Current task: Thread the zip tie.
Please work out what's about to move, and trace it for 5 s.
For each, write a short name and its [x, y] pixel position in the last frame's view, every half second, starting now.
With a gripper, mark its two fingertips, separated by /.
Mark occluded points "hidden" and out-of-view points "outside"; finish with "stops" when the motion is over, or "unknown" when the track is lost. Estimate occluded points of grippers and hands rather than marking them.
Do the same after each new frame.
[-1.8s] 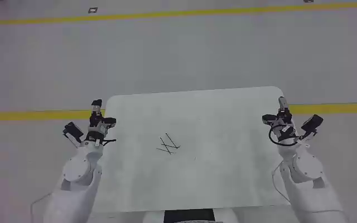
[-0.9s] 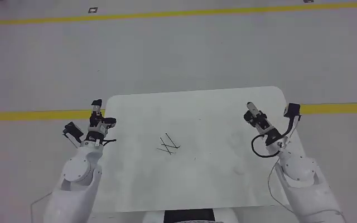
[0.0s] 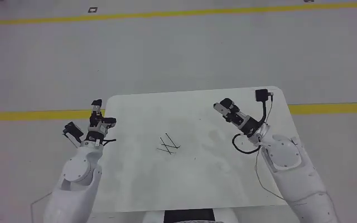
robot's right gripper: [213, 106]/[219, 104] [194, 107]/[203, 101] [179, 114]/[191, 101] [162, 142]/[176, 119] [161, 148]/[175, 125] [149, 165]/[164, 142] [150, 166]/[166, 143] [148, 165]/[165, 144] [147, 164]/[166, 144] [145, 158]/[165, 141] [147, 157]/[168, 140]

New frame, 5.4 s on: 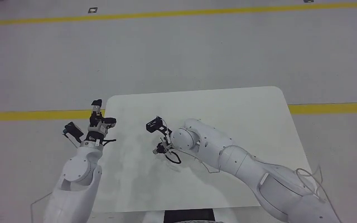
black zip tie: [166, 146] [164, 147] [163, 148] [163, 148] [163, 146] [161, 139] [159, 135] [159, 128] [160, 121] [160, 119] [159, 114]
robot's left gripper: [109, 118]/[96, 100] [109, 118]/[96, 100] [109, 118]/[96, 100] [109, 118]/[96, 100] [109, 118]/[96, 100] [109, 118]/[96, 100] [110, 116]/[96, 98] [115, 107]/[138, 112] [116, 109]/[143, 120] [119, 115]/[146, 130] [127, 121]/[152, 136]
robot's right gripper: [150, 155]/[167, 142] [159, 147]/[161, 146] [159, 149]/[162, 146] [159, 148]/[162, 146] [160, 145]/[160, 145] [158, 139]/[158, 138] [157, 136]/[157, 136] [151, 126]/[151, 126] [157, 119]/[158, 119] [157, 118]/[157, 118] [159, 111]/[159, 111]

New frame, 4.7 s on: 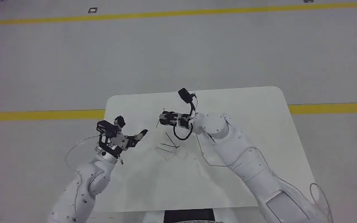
black zip tie: [160, 118] [158, 111] [158, 113] [158, 114] [157, 116] [156, 117] [155, 118] [154, 119] [152, 120] [152, 122] [151, 123]
robot's left gripper: [119, 116]/[146, 130] [132, 121]/[157, 137] [133, 118]/[158, 134] [131, 116]/[157, 131] [138, 117]/[154, 126] [149, 122]/[150, 123] [148, 121]/[153, 124] [151, 123]/[151, 123] [149, 122]/[150, 122] [150, 124]/[150, 124] [150, 126]/[150, 126]
robot's right gripper: [157, 117]/[158, 117] [155, 109]/[156, 110] [156, 111]/[156, 111] [156, 113]/[156, 113] [155, 114]/[155, 114] [153, 116]/[153, 116] [152, 117]/[152, 117] [151, 118]/[151, 119] [151, 118]/[152, 119] [153, 112]/[169, 120] [154, 115]/[170, 120]

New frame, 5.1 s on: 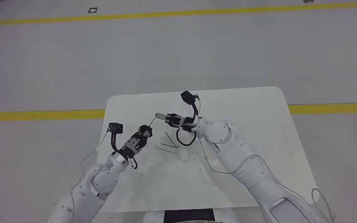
black zip tie: [151, 123] [144, 131] [146, 137] [147, 142] [147, 147] [147, 152] stops
robot's left gripper: [149, 127]/[149, 127] [142, 134]/[142, 134] [142, 138]/[142, 138] [140, 151]/[140, 151] [143, 154]/[143, 154] stops
robot's right gripper: [154, 115]/[170, 121] [161, 129]/[172, 132] [160, 134]/[169, 137] [160, 137]/[163, 148] [159, 136]/[159, 152] [158, 134]/[156, 153] [154, 138]/[154, 156] [150, 145]/[151, 151] [151, 146]/[152, 149] [153, 145]/[153, 146] [153, 145]/[153, 145]

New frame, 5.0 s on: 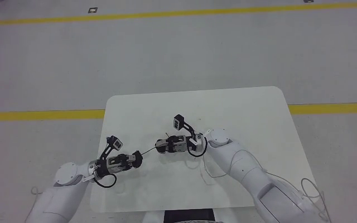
black zip tie: [147, 152] [146, 150] [146, 148] [145, 146] [143, 142] [144, 144] [145, 145] [144, 146] [143, 147] [141, 149] [136, 151]
robot's left gripper: [141, 156]/[141, 156] [141, 156]/[141, 156] [145, 157]/[134, 144] [146, 153]/[134, 140] [147, 150]/[136, 136] [147, 148]/[137, 134] [148, 145]/[142, 137] [148, 144]/[145, 139] [148, 144]/[146, 140] [149, 143]/[148, 141] [148, 143]/[148, 143]
robot's right gripper: [153, 145]/[153, 145] [153, 144]/[153, 144] [152, 141]/[152, 141] [151, 139]/[151, 139] [151, 136]/[151, 136] [151, 138]/[151, 139] [152, 141]/[153, 141] [151, 142]/[151, 143] [149, 145]/[149, 145] stops

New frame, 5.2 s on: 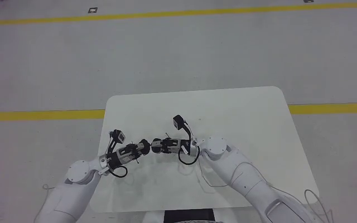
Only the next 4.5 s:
black zip tie: [134, 152] [133, 149] [132, 146] [132, 145] [133, 144] [133, 144] [133, 145] [134, 145] [135, 145] [139, 147]
robot's left gripper: [148, 143]/[148, 142] [145, 140]/[145, 140] [143, 136]/[143, 135] [143, 131]/[143, 131] [143, 132]/[143, 132] [144, 133]/[144, 133] [144, 133]/[144, 133] [144, 134]/[144, 134] [144, 133]/[144, 133] [142, 135]/[140, 132]
robot's right gripper: [149, 145]/[149, 145] [152, 141]/[152, 142] [150, 142]/[156, 153] [143, 151]/[152, 158] [135, 156]/[140, 158] [135, 154]/[137, 155] [135, 154]/[137, 155] [134, 154]/[136, 155] [135, 154]/[136, 154] [143, 155]/[143, 155]

